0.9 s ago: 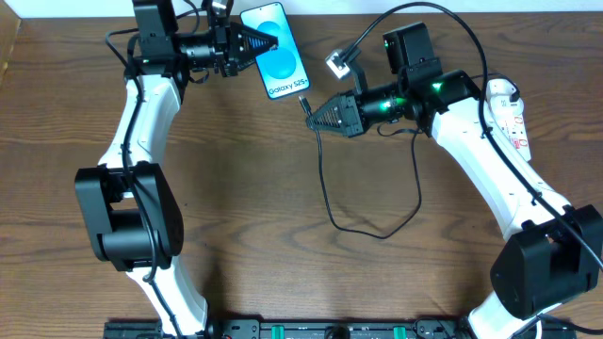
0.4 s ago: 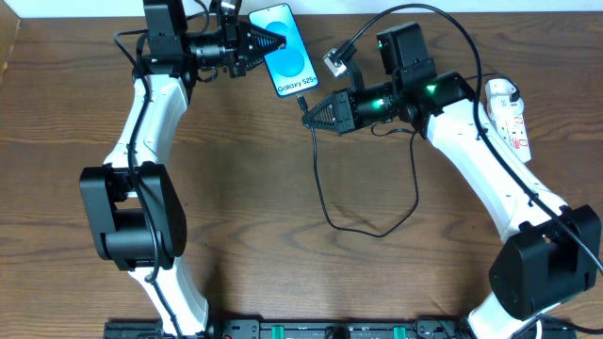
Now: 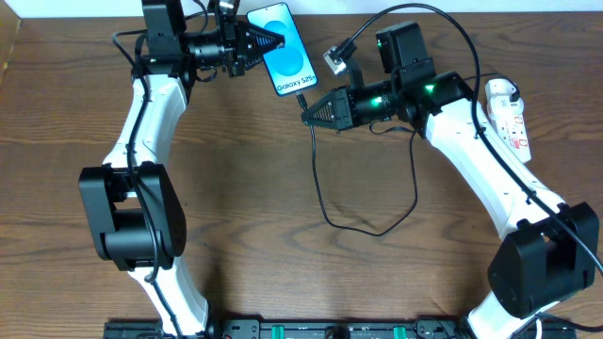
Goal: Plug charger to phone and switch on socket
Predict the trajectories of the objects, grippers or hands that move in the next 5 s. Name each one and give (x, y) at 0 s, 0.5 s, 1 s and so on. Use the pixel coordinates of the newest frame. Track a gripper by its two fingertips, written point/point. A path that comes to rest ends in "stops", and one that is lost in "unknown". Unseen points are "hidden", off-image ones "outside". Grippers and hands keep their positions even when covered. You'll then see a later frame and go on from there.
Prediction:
blue-screen Galaxy smartphone: (282, 49) (280, 48) (279, 47) (285, 83) (292, 120) (292, 136) (289, 145) (284, 147) stops
black charger cable: (388, 155) (388, 154) (387, 153) (391, 167) (395, 181) (396, 186) stops
left gripper: (285, 40)/(281, 46) (283, 39)/(279, 45) (282, 38)/(278, 44) (285, 74)/(279, 81) (290, 111)/(281, 118) (294, 124)/(284, 131) (295, 130)/(284, 137) (268, 125)/(261, 132) (240, 93)/(233, 107) (234, 68)/(236, 90) (234, 68)/(236, 90)
right gripper: (301, 115)/(302, 121) (300, 111)/(301, 117) (300, 107)/(301, 113) (336, 113)/(337, 118) (369, 118)/(370, 123) (370, 123)/(371, 128) (371, 127)/(372, 131) (389, 122)/(391, 127) (464, 110)/(466, 116) (532, 121)/(534, 125) (519, 116)/(521, 120)

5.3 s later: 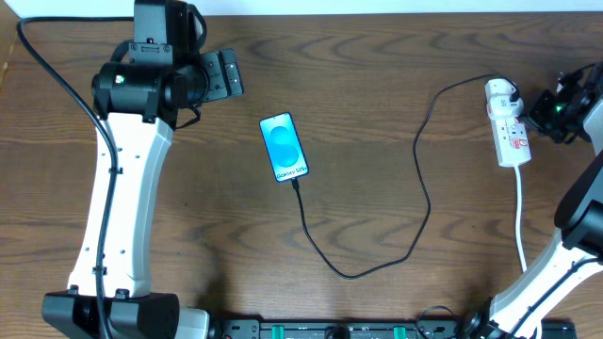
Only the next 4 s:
left gripper: (234, 68)/(236, 90) (234, 68)/(236, 90) (234, 68)/(236, 90) (234, 68)/(236, 90) (234, 68)/(236, 90) (204, 78)/(229, 91) (164, 91)/(219, 92) (161, 163)/(215, 156) (168, 188)/(219, 182)
right gripper: (517, 116)/(519, 120) (515, 118)/(517, 122) (554, 110)/(557, 114) (548, 142)/(543, 184) (480, 177)/(527, 185) (463, 185)/(521, 183) stops

